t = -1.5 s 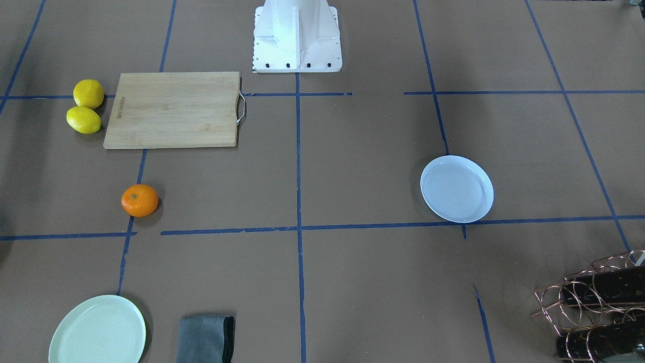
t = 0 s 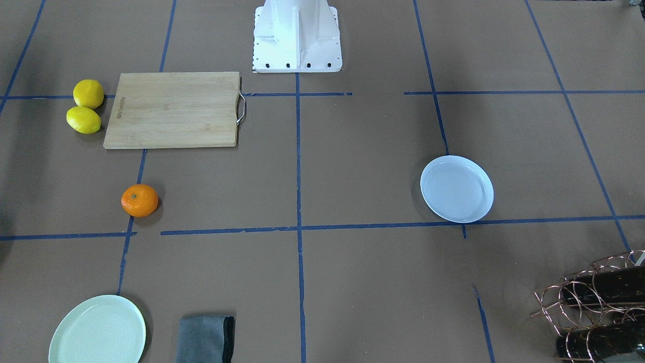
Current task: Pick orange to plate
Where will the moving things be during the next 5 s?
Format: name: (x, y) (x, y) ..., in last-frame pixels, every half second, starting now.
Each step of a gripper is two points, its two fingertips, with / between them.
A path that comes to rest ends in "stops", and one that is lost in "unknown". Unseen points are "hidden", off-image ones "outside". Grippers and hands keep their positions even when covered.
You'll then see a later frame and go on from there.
light blue plate: (457, 189) (457, 189) (457, 189) (453, 188) (448, 187) (427, 187) (372, 187) (336, 185) (308, 183) (293, 181) (293, 181)
robot's left gripper: outside/(635, 103) (584, 148)/(552, 141) (521, 174)/(491, 173) (502, 183)/(475, 182) (488, 186)/(470, 185) (462, 186)/(462, 186) (388, 181)/(388, 181) (328, 173)/(327, 173) (328, 175)/(327, 175) (345, 165)/(322, 164) (350, 163)/(326, 161)
robot's right gripper: outside outside outside outside outside outside outside outside outside (10, 138)/outside (103, 168)/(64, 174)

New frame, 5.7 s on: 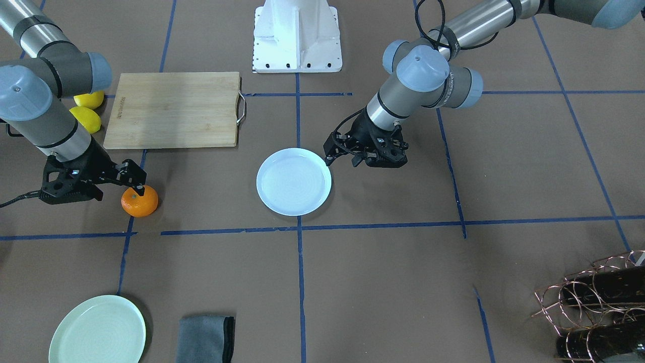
orange fruit: (140, 201) (141, 201) (142, 201) (151, 199) (172, 195) (212, 189) (253, 184) (289, 179) stops
robot's left gripper: (352, 165)/(327, 163) (352, 164)/(326, 163) (352, 164)/(325, 162) (352, 163)/(325, 162) (350, 158)/(323, 156) (358, 143)/(330, 138) (365, 142)/(335, 136) (366, 142)/(336, 136) (367, 142)/(336, 136) (386, 142)/(355, 136) (462, 155)/(429, 144)
robot's right gripper: (143, 193)/(105, 198) (153, 198)/(116, 202) (158, 198)/(122, 202) (162, 201)/(130, 204) (200, 191)/(170, 194) (290, 178)/(261, 180) (307, 177)/(278, 178) (303, 180)/(275, 180) (305, 181)/(272, 181) (266, 168)/(231, 169) (76, 177)/(41, 177)

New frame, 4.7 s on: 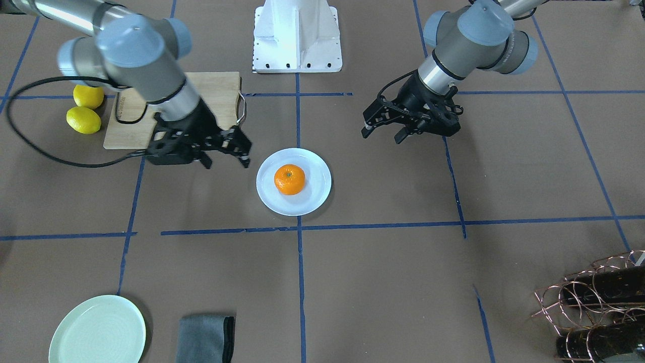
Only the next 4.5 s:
robot's left gripper: (406, 145)/(375, 137) (511, 157)/(477, 144) outside/(626, 127) outside outside outside outside outside stops
robot's right gripper: (208, 167)/(174, 167) (2, 188)/outside outside outside outside outside outside outside outside outside

